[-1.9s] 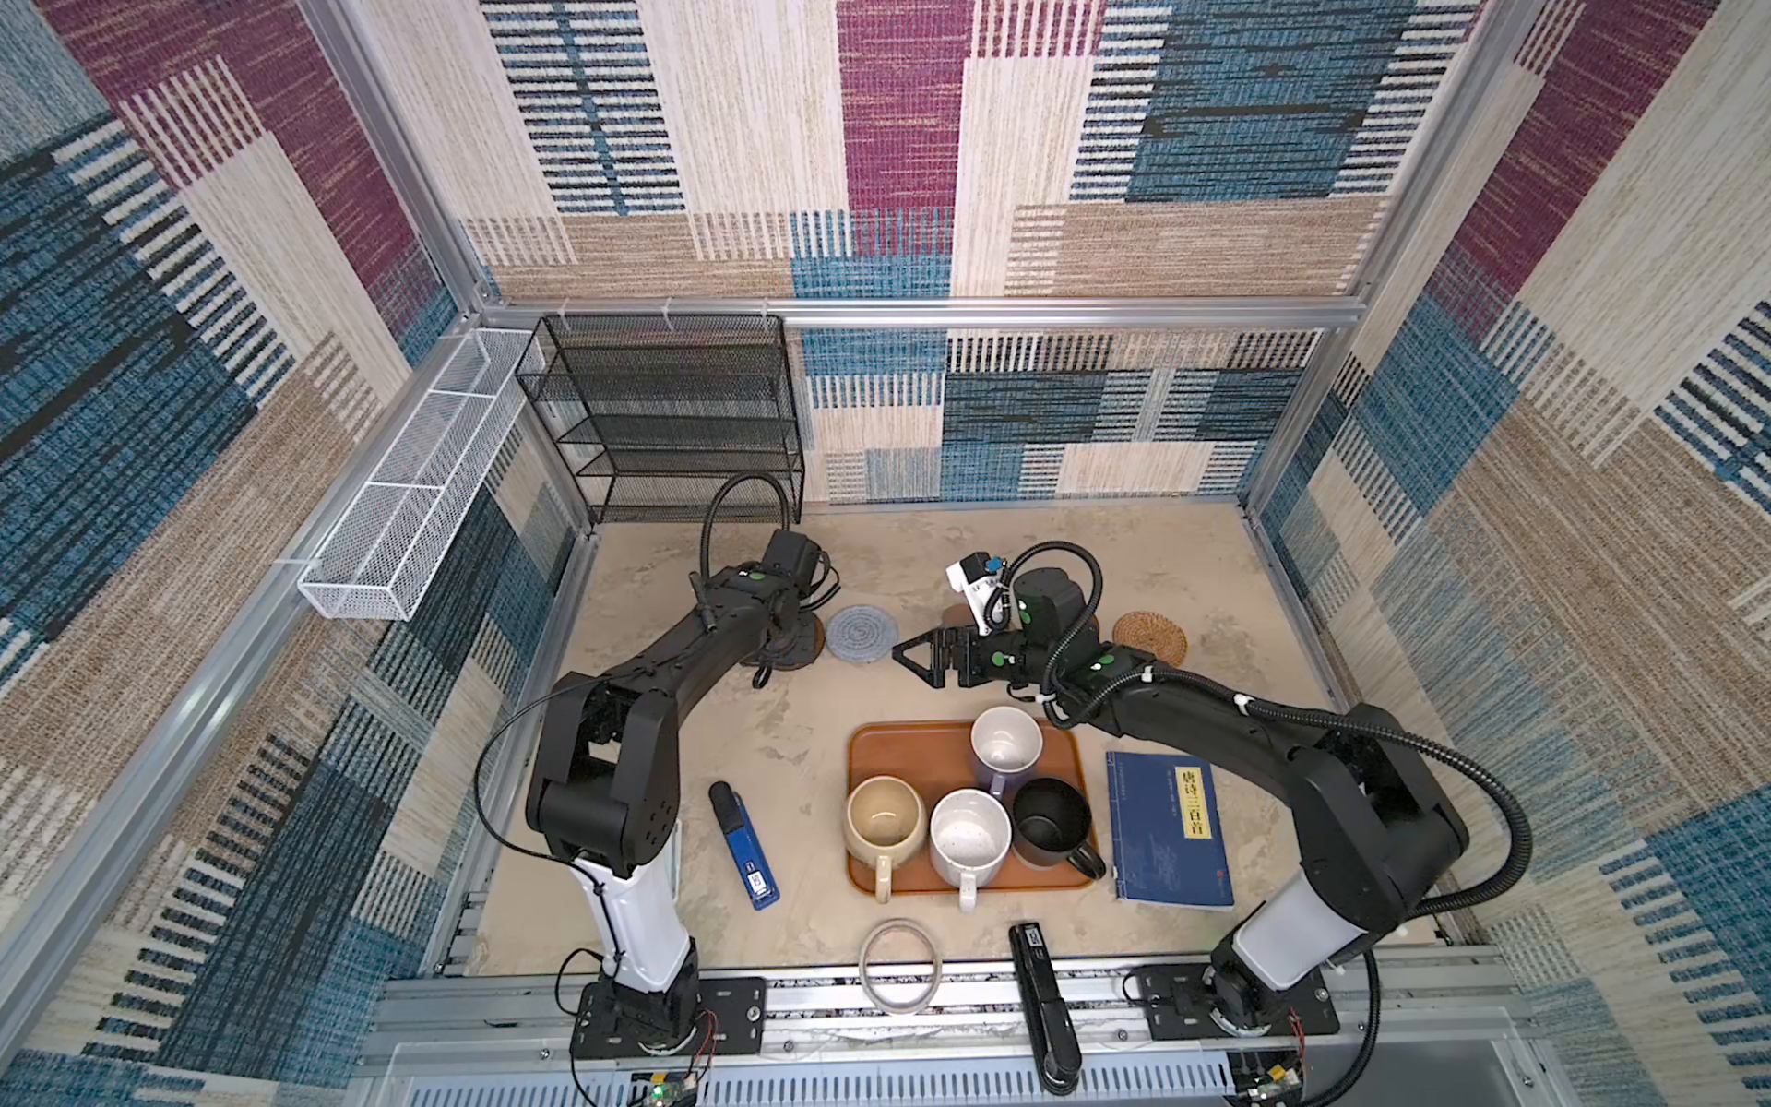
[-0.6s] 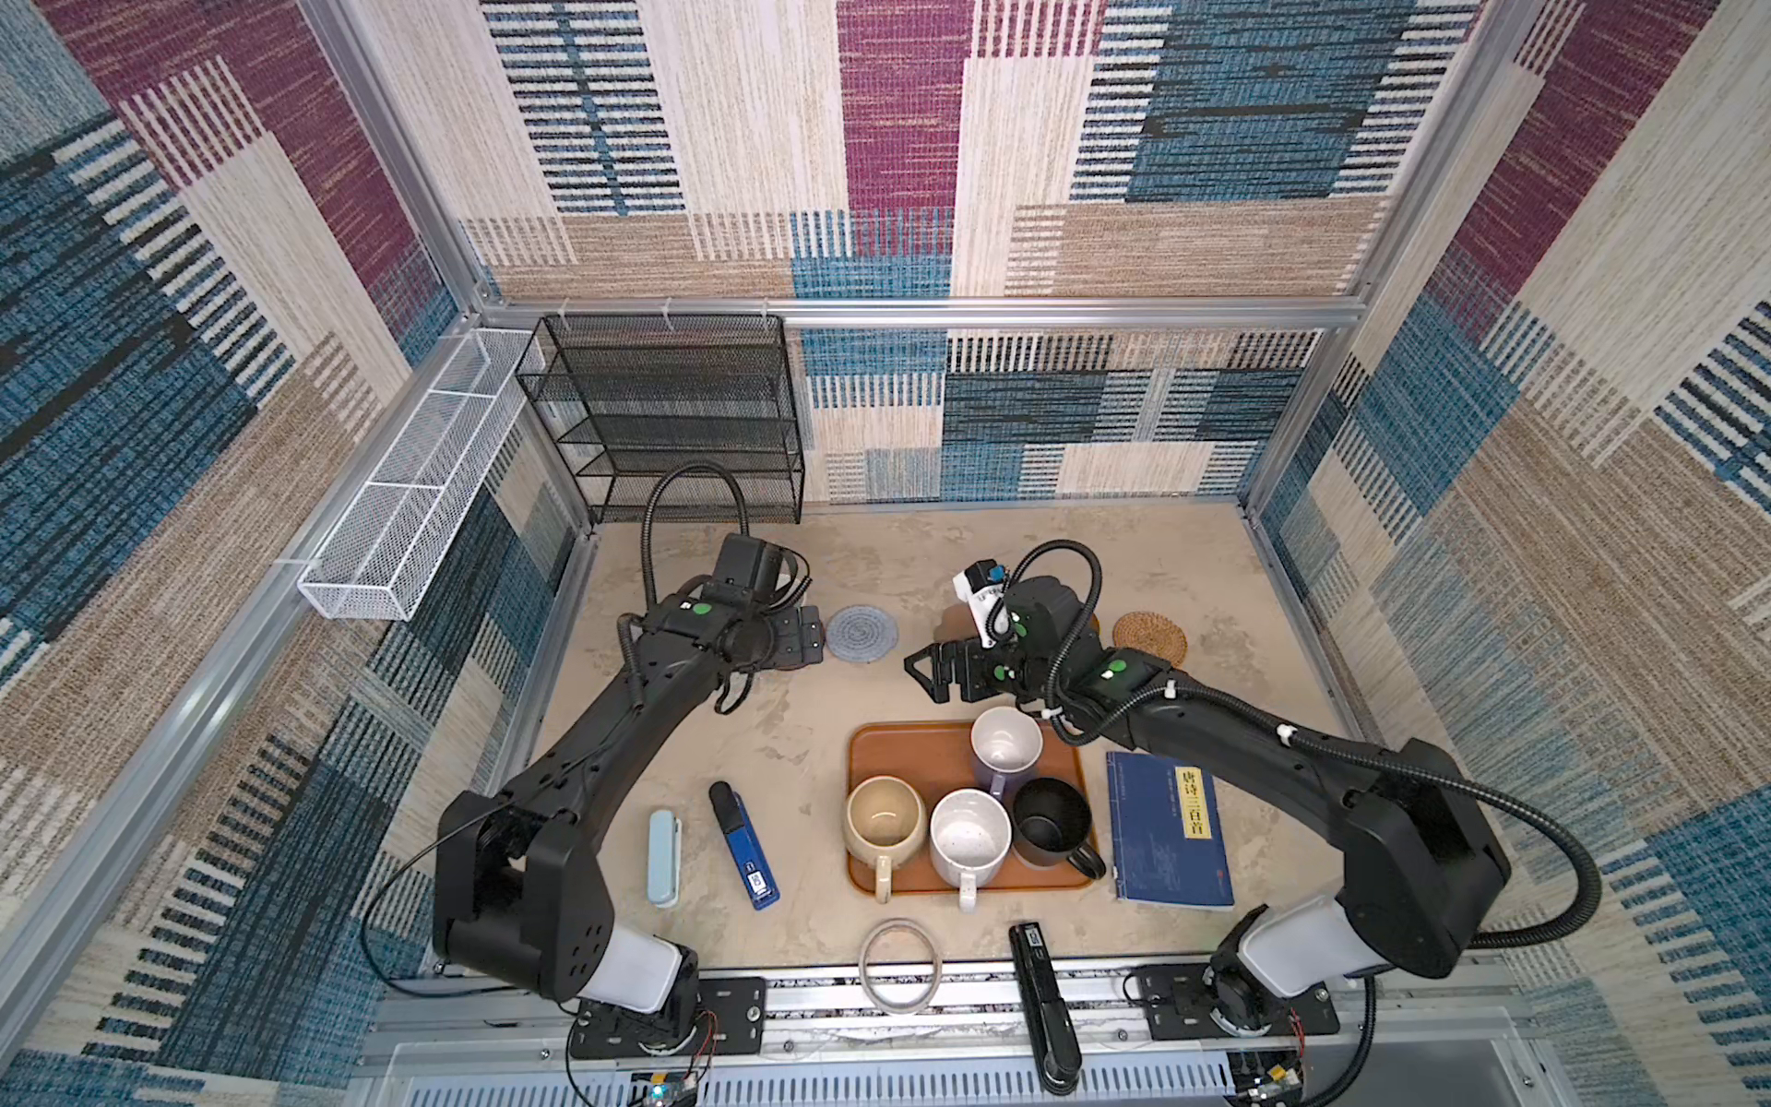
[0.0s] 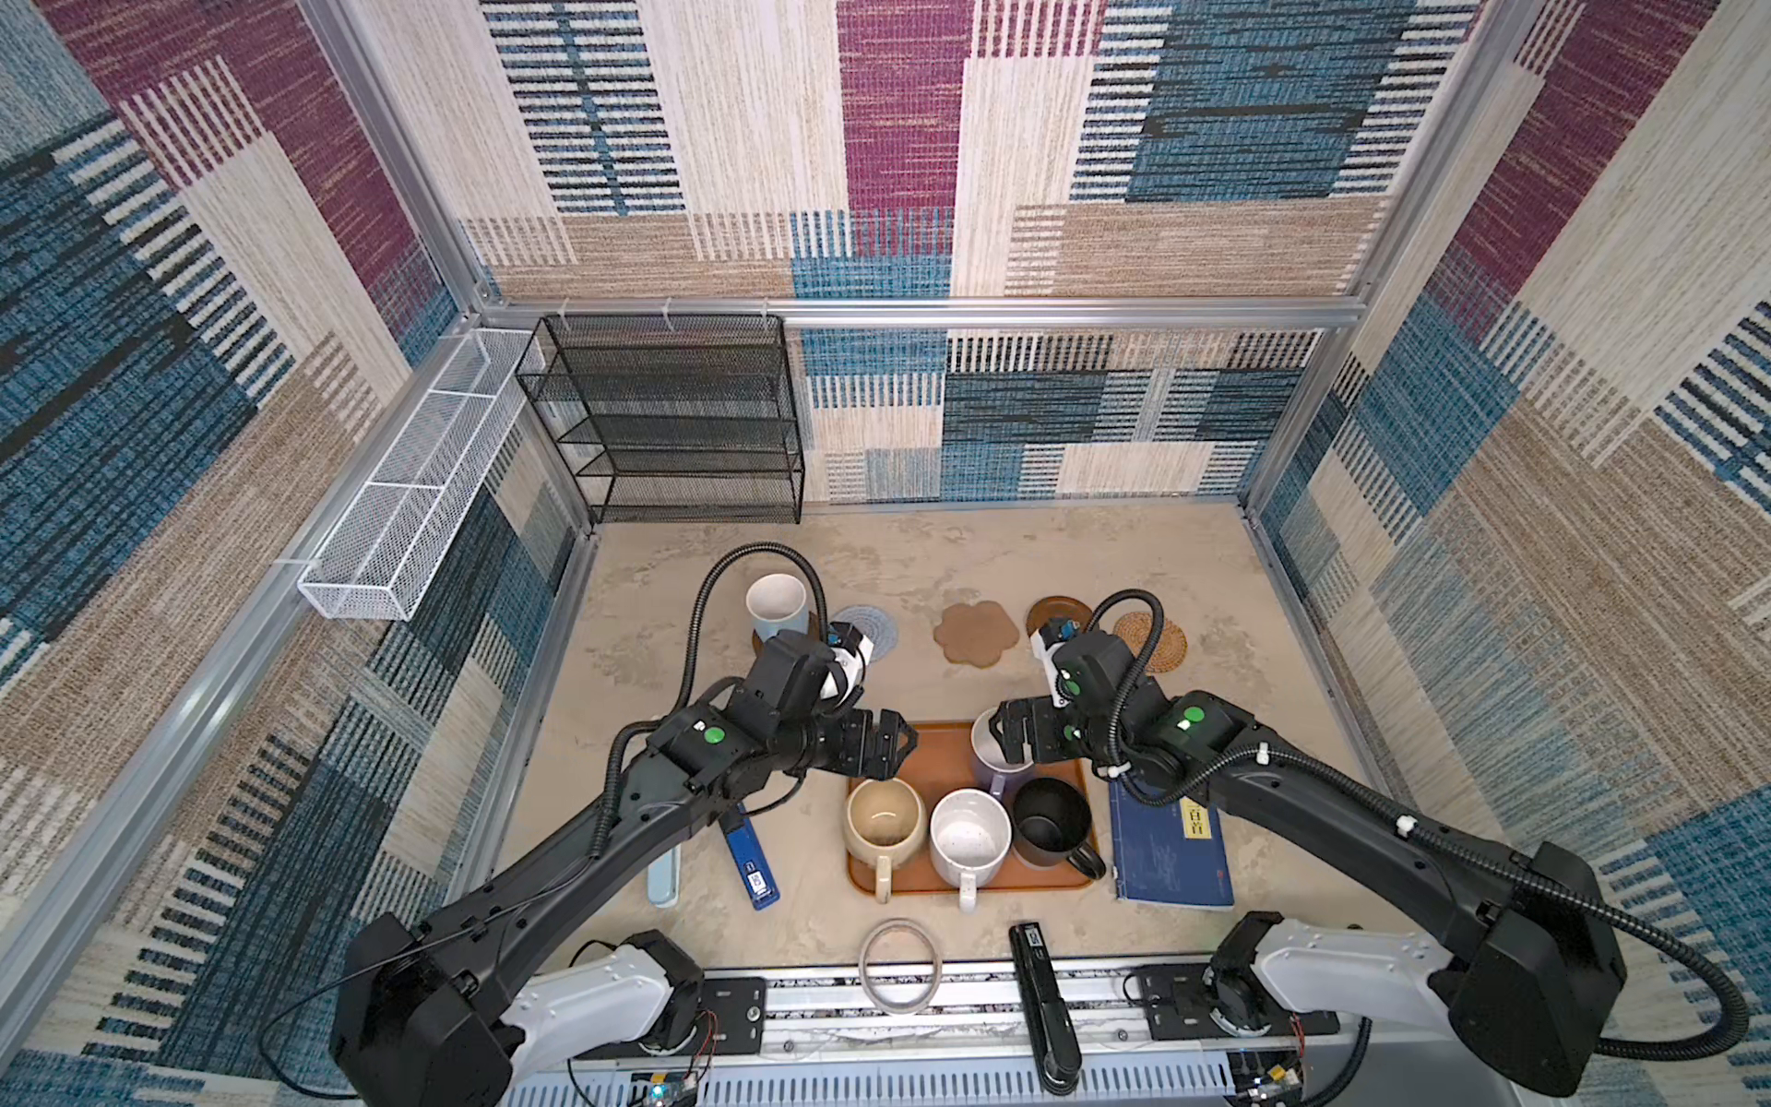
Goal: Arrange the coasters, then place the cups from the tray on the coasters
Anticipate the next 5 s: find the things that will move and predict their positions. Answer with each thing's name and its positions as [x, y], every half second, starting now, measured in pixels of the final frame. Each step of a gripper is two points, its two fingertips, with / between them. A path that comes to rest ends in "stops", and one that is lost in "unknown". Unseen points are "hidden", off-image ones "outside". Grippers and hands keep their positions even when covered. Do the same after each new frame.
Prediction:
purple mug: [1005, 747] [1005, 747] [1005, 747] [1005, 746] [1005, 743] [1006, 737] [1007, 730] [1007, 726] [1009, 718] [998, 692] [952, 647]
robot's left gripper: [852, 728]/[915, 739] [868, 741]/[930, 751] [869, 734]/[931, 743] [876, 728]/[939, 738] [877, 728]/[940, 737] [874, 730]/[938, 738] [876, 731]/[939, 740] [875, 731]/[938, 739] [875, 730]/[938, 738] [870, 718]/[935, 722] [822, 681]/[885, 671]
robot's right gripper: [990, 726]/[1058, 716] [992, 757]/[1046, 749] [995, 763]/[1040, 757] [991, 768]/[1045, 760] [988, 771]/[1039, 763] [998, 768]/[1038, 761] [1007, 763]/[1035, 758] [1015, 757]/[1027, 755] [1017, 750]/[1028, 748] [1014, 732]/[1025, 730] [964, 680]/[975, 678]

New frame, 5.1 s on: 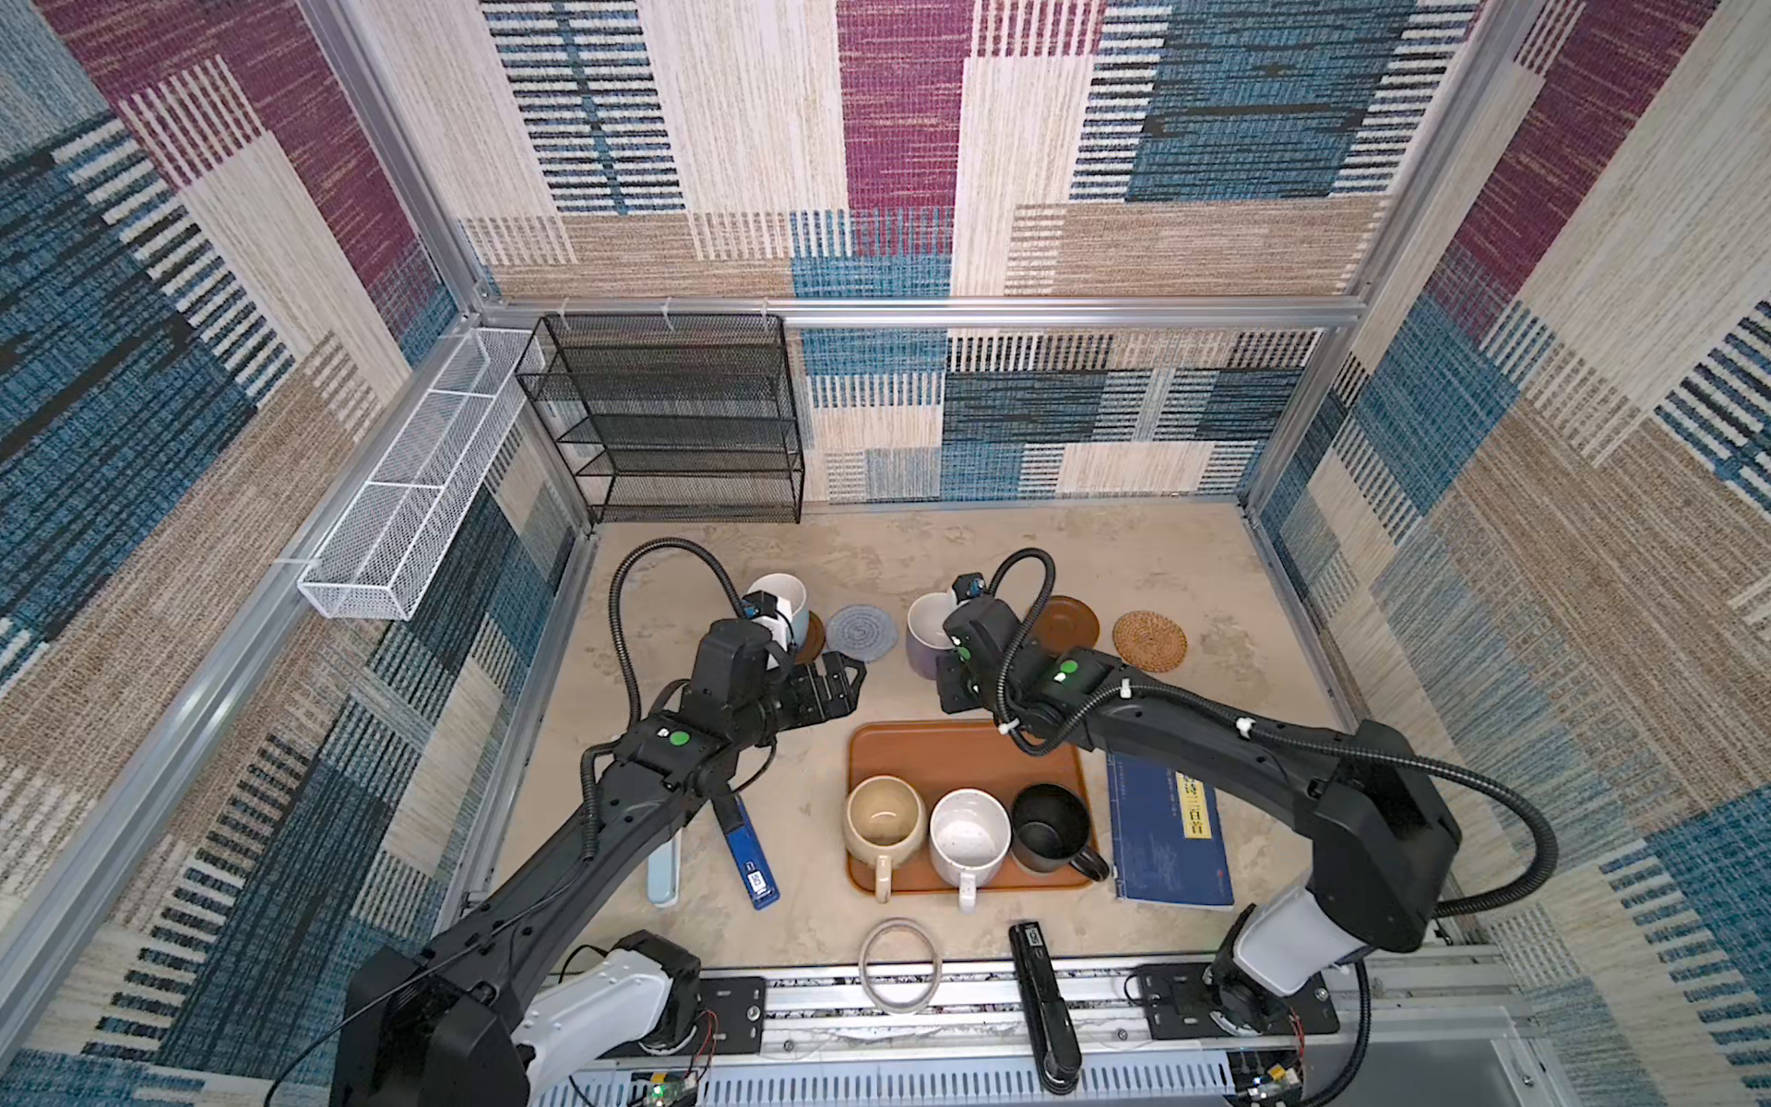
purple mug: [935, 634] [884, 608] [863, 608] [865, 612] stops
robot's left gripper: [803, 684]/[865, 670] [774, 690]/[832, 666] [776, 700]/[831, 673] [776, 702]/[830, 674] [776, 703]/[830, 676] [774, 708]/[830, 682] [791, 722]/[843, 703] [818, 794]/[879, 791] [839, 835]/[897, 845] [851, 860]/[894, 868] [858, 867]/[889, 872]
robot's right gripper: [945, 666]/[956, 664] [885, 634]/[896, 632] [865, 628]/[875, 627] [868, 639]/[878, 638] [874, 640]/[884, 640] [850, 646]/[902, 643] [863, 630]/[931, 626] [933, 669]/[999, 654] [937, 725]/[986, 685] [927, 746]/[973, 708] [937, 760]/[989, 730]

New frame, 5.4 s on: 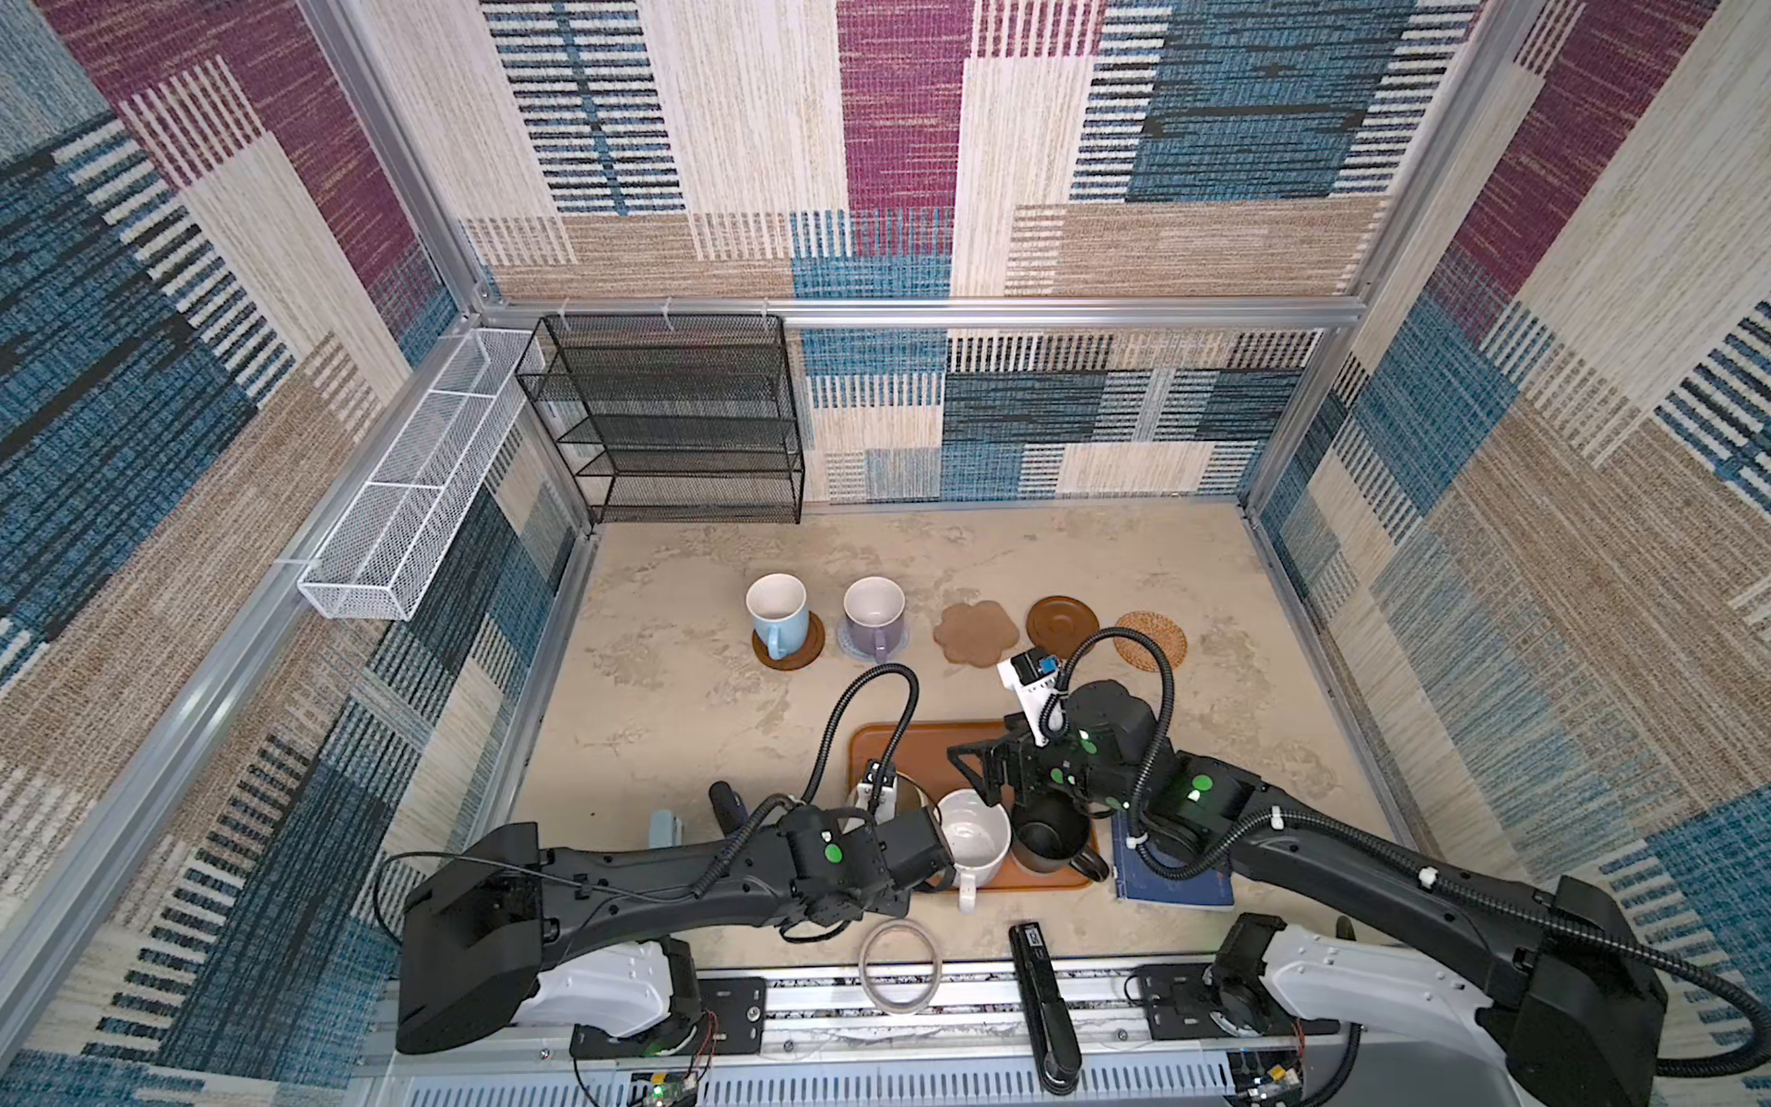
beige mug: [888, 819] [885, 816] [875, 808] [869, 762] [907, 691] [975, 635] [981, 619] hidden hidden hidden hidden
robot's left gripper: [867, 865]/[891, 870] [870, 865]/[879, 867] [855, 863]/[869, 865] [848, 816]/[863, 817] [881, 743]/[895, 745] [937, 685]/[950, 687] [976, 659]/[988, 661] [974, 658]/[986, 659] [964, 656]/[976, 657] [961, 657]/[975, 659] [955, 664]/[992, 667]
robot's right gripper: [948, 754]/[1002, 724] [950, 759]/[1002, 728] [951, 754]/[1003, 722] [947, 735]/[994, 701] [976, 678]/[1028, 659] [1028, 649]/[1080, 642] [1044, 646]/[1104, 647] stops

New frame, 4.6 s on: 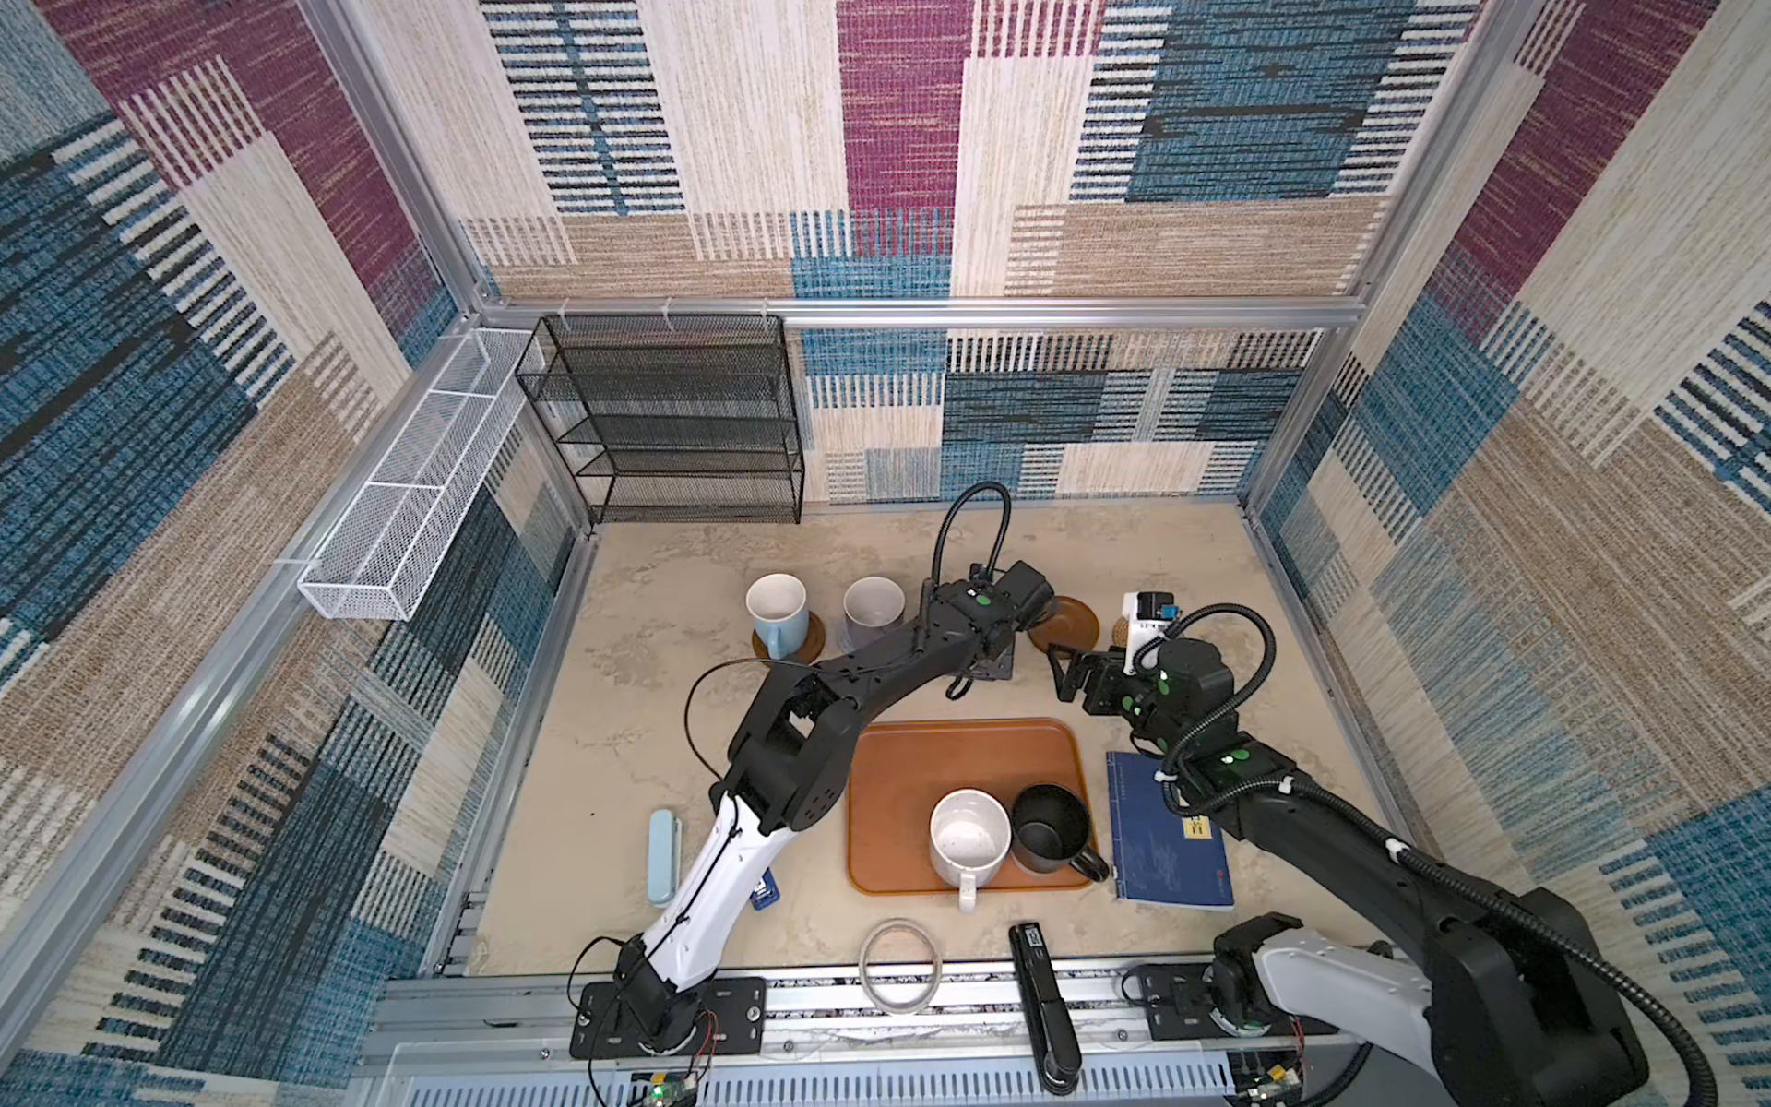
robot's left gripper: [959, 658]/[979, 661] [946, 668]/[997, 672] [886, 699]/[959, 702] [810, 759]/[882, 764] [825, 792]/[892, 801] [839, 802]/[904, 809] [847, 814]/[909, 821] [840, 818]/[903, 823] [842, 824]/[903, 829] stops
robot's right gripper: [1049, 647]/[1107, 651] [1052, 648]/[1108, 651] [1005, 660]/[1066, 656] [955, 742]/[1013, 714] [951, 855]/[1005, 819] [965, 884]/[1009, 856] [966, 902]/[1008, 878] [952, 898]/[1001, 873] [969, 873]/[993, 863] [969, 866]/[992, 857] [968, 857]/[982, 851]

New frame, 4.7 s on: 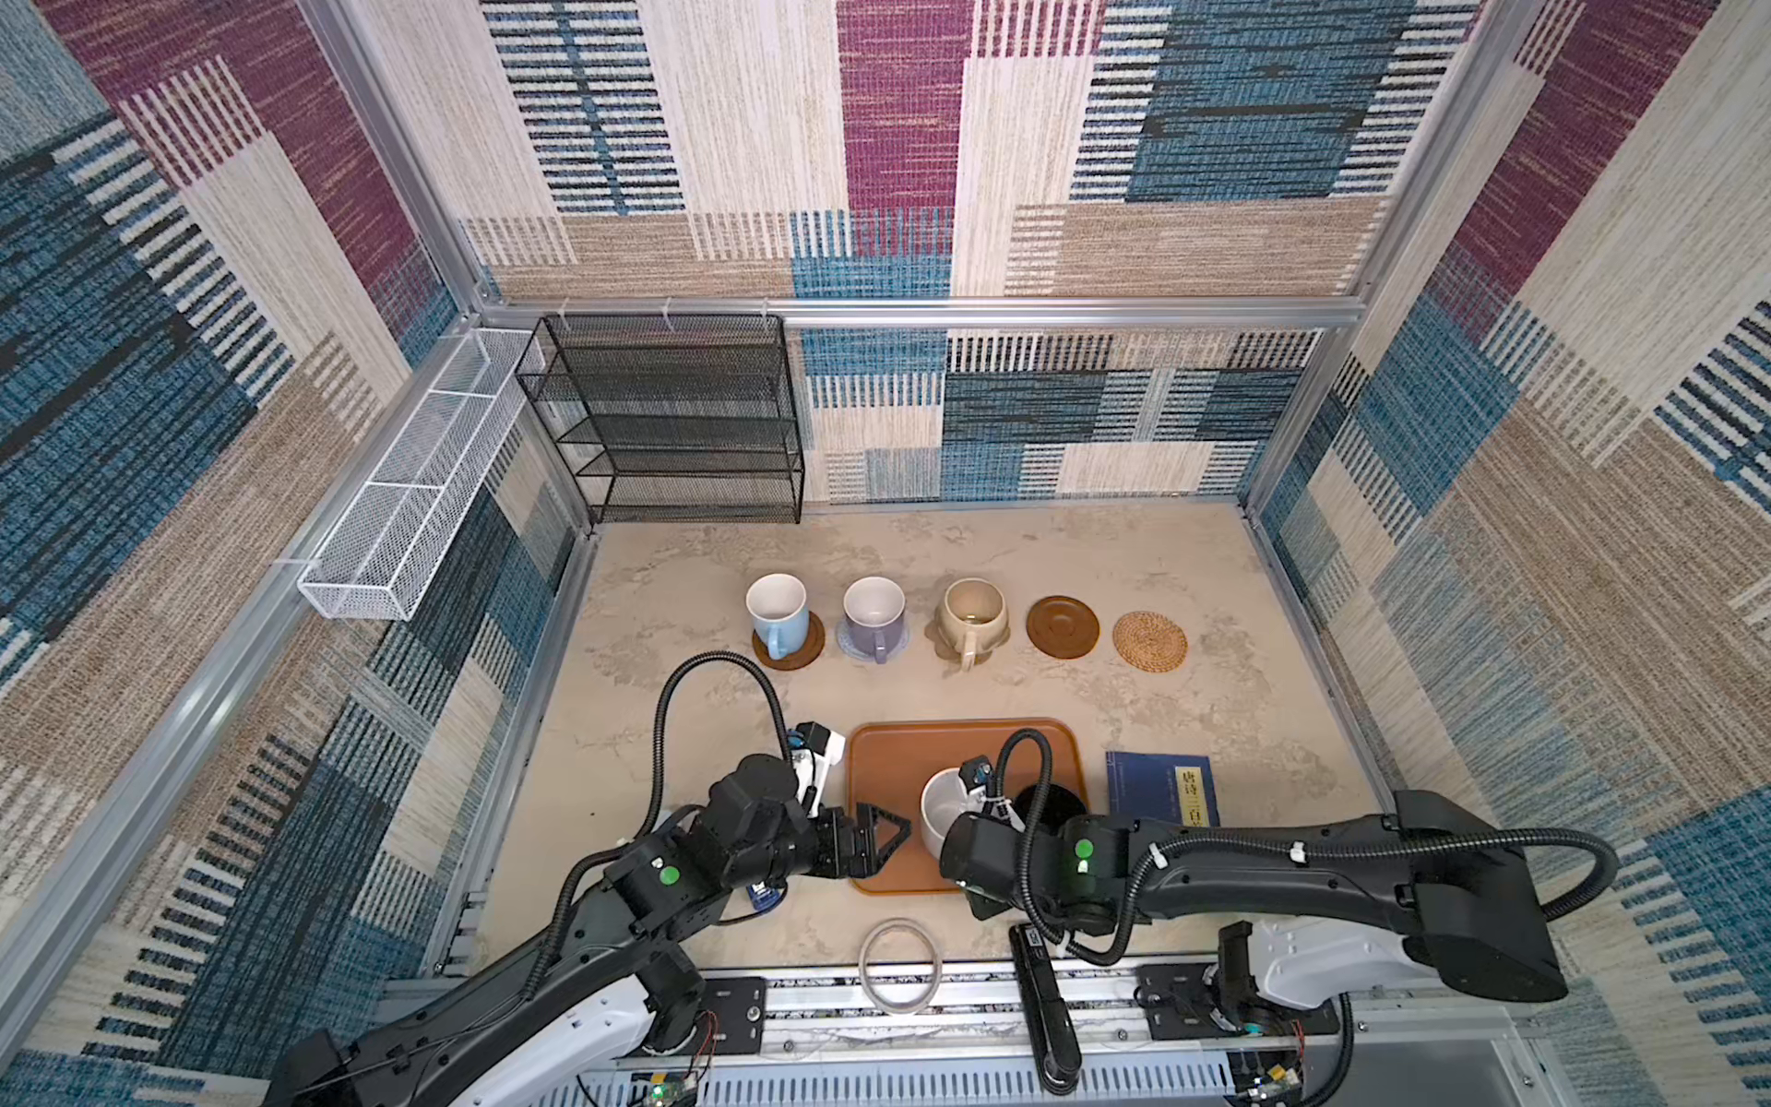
white mug: [957, 814] [954, 807] [944, 788] [934, 749] [950, 695] [1008, 637] [1055, 604] stops
robot's left gripper: [854, 825]/[909, 827] [851, 833]/[906, 830] [860, 827]/[908, 820] [869, 807]/[913, 800] [883, 767]/[926, 761] [919, 716]/[968, 709] [957, 668]/[1012, 656] [962, 630]/[1020, 615] stops
robot's right gripper: [967, 863]/[990, 853] [966, 855]/[980, 849] [957, 848]/[971, 841] [937, 806]/[951, 799] [955, 745]/[970, 739] [1019, 676]/[1034, 672] [1059, 642]/[1074, 640] stops

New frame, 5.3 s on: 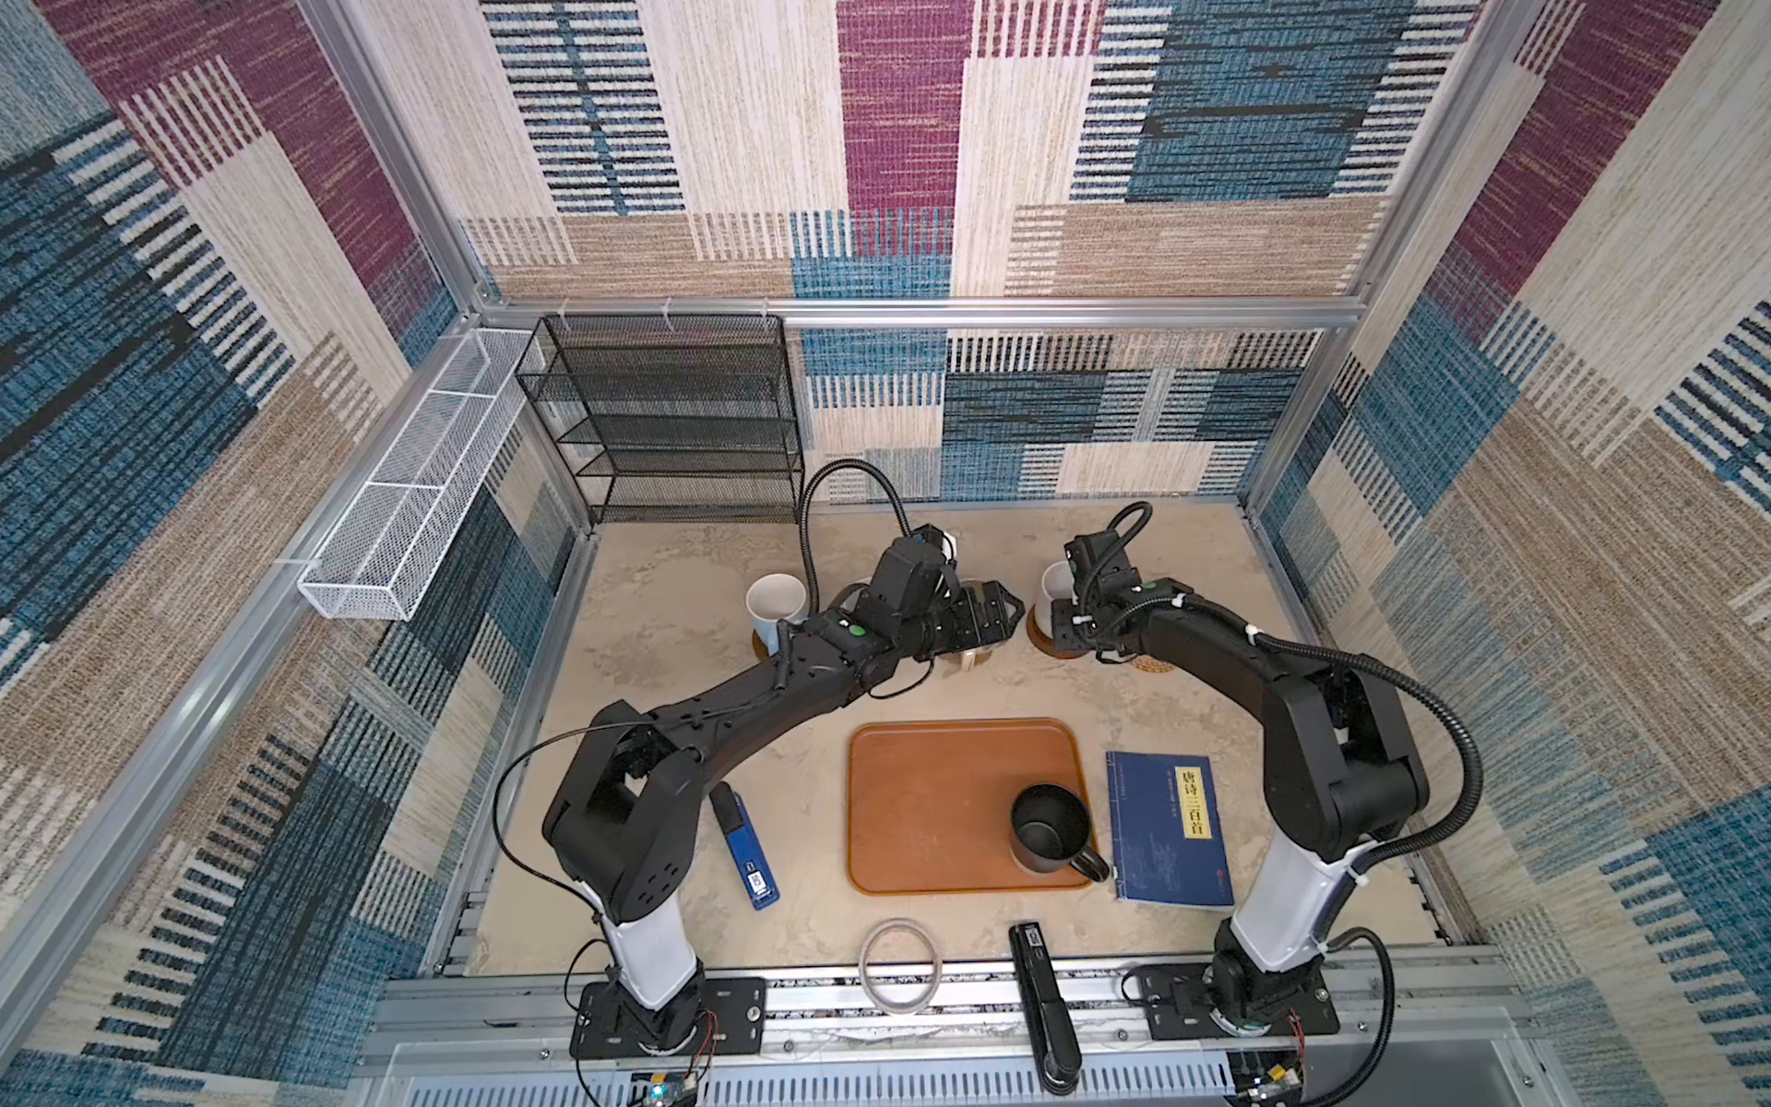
black mug: [1052, 827] [1052, 827] [1052, 827] [1052, 827] [1052, 827] [1052, 827] [1046, 821] [1035, 808] [1032, 792] [1032, 783] [1022, 751]
robot's left gripper: [965, 625]/[1024, 608] [959, 641]/[1014, 629] [921, 698]/[973, 697] [882, 754]/[933, 755] [877, 768]/[929, 770] [881, 768]/[932, 769] [889, 770]/[938, 768] [893, 765]/[942, 763] stops
robot's right gripper: [1063, 627]/[1089, 627] [1060, 609]/[1130, 614] [1087, 655]/[1160, 658] [1059, 718]/[1113, 720] [1050, 815]/[1106, 818] [1044, 862]/[1098, 860] [1033, 877]/[1075, 870] [1031, 857]/[1055, 852] [1034, 841]/[1051, 837] [1032, 832]/[1045, 829] [1023, 804]/[1035, 801]

